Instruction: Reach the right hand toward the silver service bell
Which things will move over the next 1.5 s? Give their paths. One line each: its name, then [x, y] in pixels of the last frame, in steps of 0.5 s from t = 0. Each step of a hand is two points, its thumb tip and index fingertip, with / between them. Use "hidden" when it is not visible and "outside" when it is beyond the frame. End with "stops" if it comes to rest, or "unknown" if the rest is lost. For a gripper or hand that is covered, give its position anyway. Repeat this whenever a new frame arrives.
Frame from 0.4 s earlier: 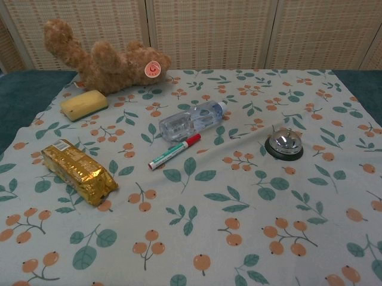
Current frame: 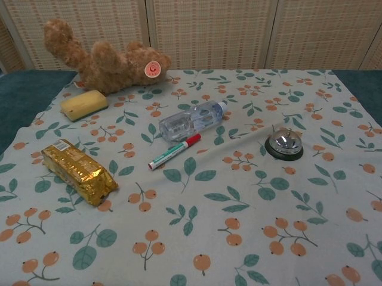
five-fingered robot hand: outside [381, 112]/[366, 98] [333, 123]/[301, 110] [291, 133]/[257, 121]

